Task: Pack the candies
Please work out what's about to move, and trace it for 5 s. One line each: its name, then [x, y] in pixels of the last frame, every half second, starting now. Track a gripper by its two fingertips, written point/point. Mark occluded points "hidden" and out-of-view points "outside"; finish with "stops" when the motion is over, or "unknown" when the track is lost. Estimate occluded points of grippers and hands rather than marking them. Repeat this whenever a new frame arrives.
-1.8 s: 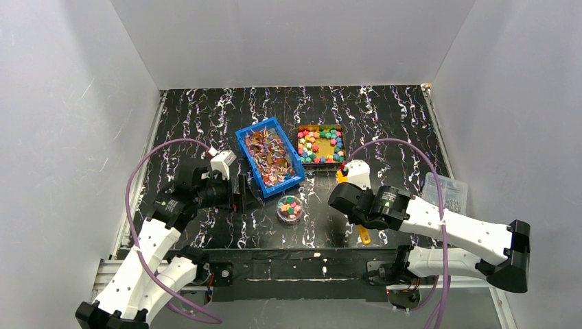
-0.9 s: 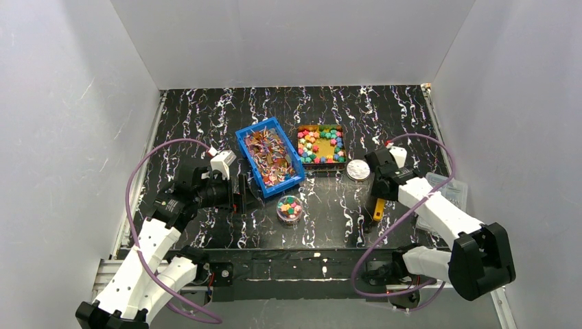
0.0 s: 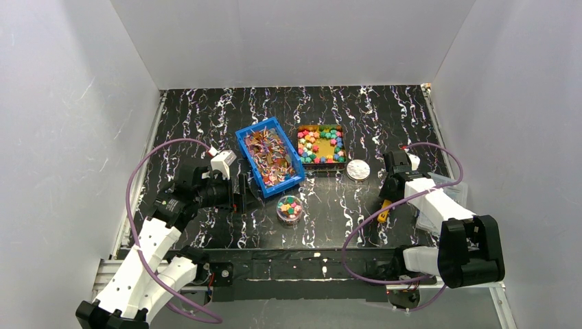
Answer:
robot's right gripper: [387, 197]/[394, 200] [384, 193]/[400, 199] [380, 167]/[403, 174] [365, 168]/[390, 174] [357, 170]/[382, 175] [352, 167]/[375, 171] [346, 164]/[370, 167] stops

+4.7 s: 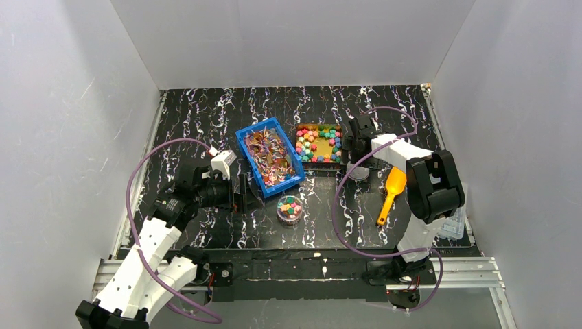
round silver lid: [358, 171] [358, 171] [358, 171] [352, 169] [327, 185] [302, 202] [291, 210] stops
robot's left gripper: [244, 200]/[261, 205] [244, 200]/[261, 205] [244, 200]/[262, 205] [243, 199]/[261, 205] [240, 199]/[259, 204] [235, 196]/[256, 202] stops
robot's right gripper: [347, 165]/[371, 168] [347, 166]/[370, 169] [349, 166]/[372, 170] [341, 165]/[365, 167] [310, 188]/[334, 184] [286, 205]/[310, 196] [281, 208]/[304, 198] stops

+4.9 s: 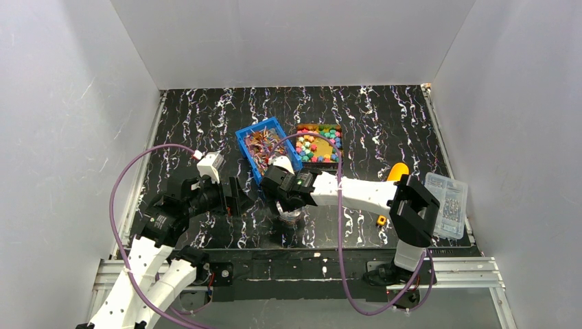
robot's left gripper: [232, 196]/[253, 202] [232, 196]/[253, 202] [232, 196]/[253, 202] [232, 196]/[254, 202] [232, 196]/[254, 202] [233, 196]/[254, 202] [237, 199]/[257, 206] [254, 205]/[272, 217] [275, 230]/[295, 248] [277, 232]/[297, 250] [275, 225]/[294, 243]
robot's right gripper: [278, 210]/[301, 200] [277, 211]/[302, 201] [277, 212]/[301, 202] [277, 215]/[301, 203] [281, 220]/[306, 209] [287, 231]/[311, 219] [303, 230]/[328, 218] [308, 222]/[334, 212] [315, 204]/[341, 198] stops

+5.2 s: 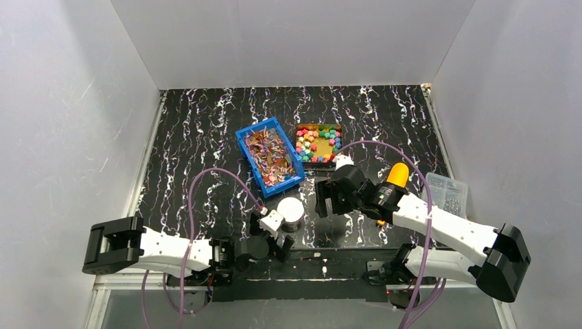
round silver lid: [290, 209] [291, 209] [298, 209] [307, 210] [309, 210] [311, 210] [309, 213] stops
clear jar of candies: [290, 214] [291, 214] [298, 214] [307, 215] [309, 215] [311, 215] [309, 218] stops
robot's left gripper: [275, 225]/[295, 242] [278, 216]/[295, 232] [289, 215]/[302, 229] [298, 213]/[311, 232] [303, 209]/[318, 229] [307, 209]/[319, 226] [304, 213]/[315, 231] stops
robot's right gripper: [316, 208]/[340, 202] [315, 208]/[339, 202] [316, 208]/[339, 201] [316, 208]/[340, 201] [316, 208]/[340, 201] [320, 208]/[339, 203] [320, 205]/[328, 202] [313, 201]/[320, 199] [310, 203]/[316, 201] [313, 208]/[317, 206] [319, 228]/[322, 227]

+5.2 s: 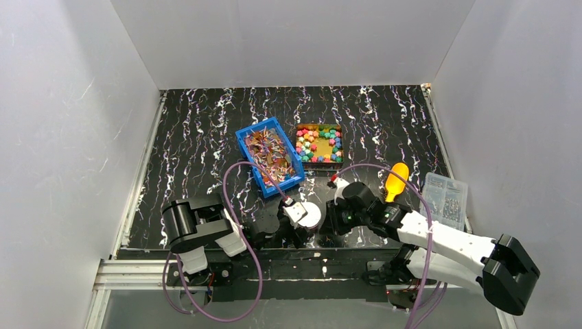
robot's right gripper: [319, 231]/[322, 230] [317, 215]/[325, 212] [310, 202]/[318, 199] [306, 203]/[312, 199] [305, 202]/[310, 199] [306, 204]/[311, 201] [310, 205]/[314, 203] [315, 212]/[318, 210] [307, 243]/[311, 241] [308, 233]/[315, 229] [313, 209]/[321, 205]

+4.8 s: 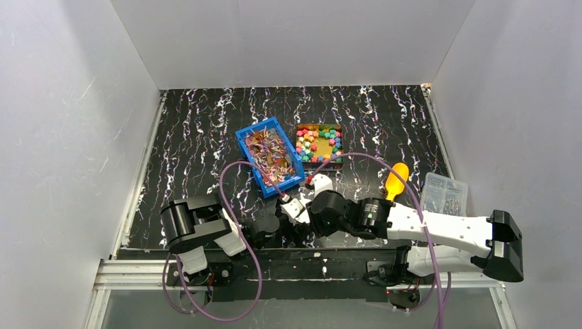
robot's right gripper: [310, 226]/[318, 222] [313, 204]/[321, 200] [304, 200]/[311, 196] [302, 200]/[307, 197] [304, 201]/[307, 199] [312, 206]/[315, 205] [314, 222]/[318, 221] [315, 223]/[320, 221] [307, 202]/[313, 198] [302, 201]/[308, 197] [299, 201]/[304, 198]

